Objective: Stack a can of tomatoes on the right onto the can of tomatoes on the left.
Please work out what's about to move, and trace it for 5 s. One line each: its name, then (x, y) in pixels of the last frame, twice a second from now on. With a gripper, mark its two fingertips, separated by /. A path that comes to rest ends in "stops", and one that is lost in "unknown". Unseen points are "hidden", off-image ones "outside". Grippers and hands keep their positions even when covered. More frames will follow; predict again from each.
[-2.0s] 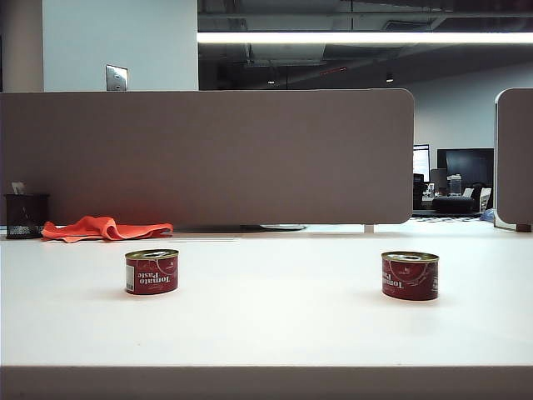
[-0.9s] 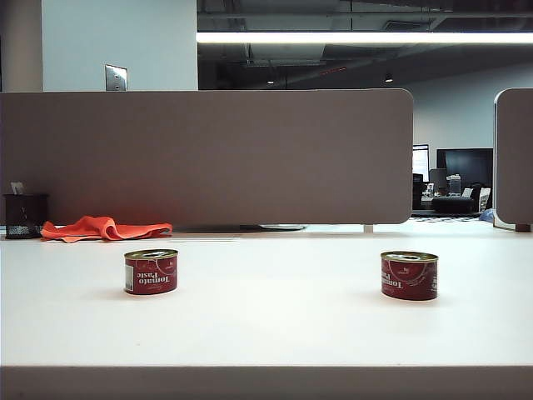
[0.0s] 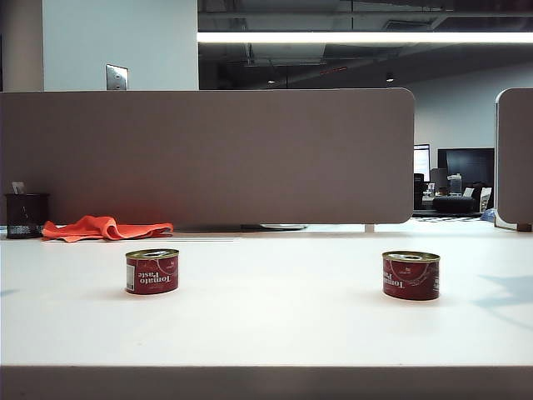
red tomato paste can: (411, 276) (411, 276) (411, 276) (411, 276) (411, 276) (413, 275) (412, 271) (394, 248) (299, 210) (204, 188) (165, 209)
robot's right gripper: outside (449, 59)/(450, 59) (388, 137)/(444, 144) (379, 218)/(441, 224) (372, 254)/(436, 252) (381, 269)/(446, 264) (394, 277)/(437, 274) (373, 248)/(413, 248) (247, 121)/(283, 131) (164, 161)/(203, 169) (139, 212)/(180, 215)

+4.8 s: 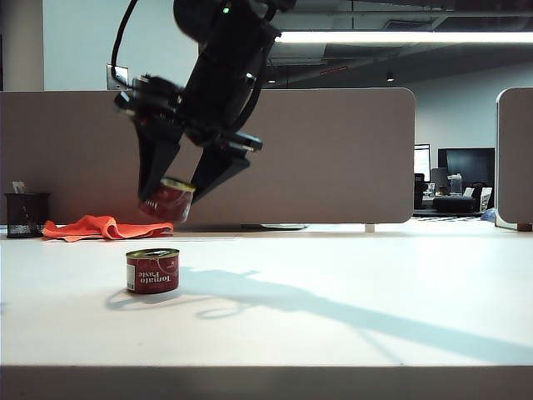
red tomato paste can: (167, 200) (162, 222) (158, 230) (155, 236) stops
robot's right gripper: (145, 195)/(186, 199) (139, 223)/(180, 225) (135, 222)/(182, 224) (119, 197)/(172, 204) (234, 10)/(238, 12) outside outside outside outside outside outside

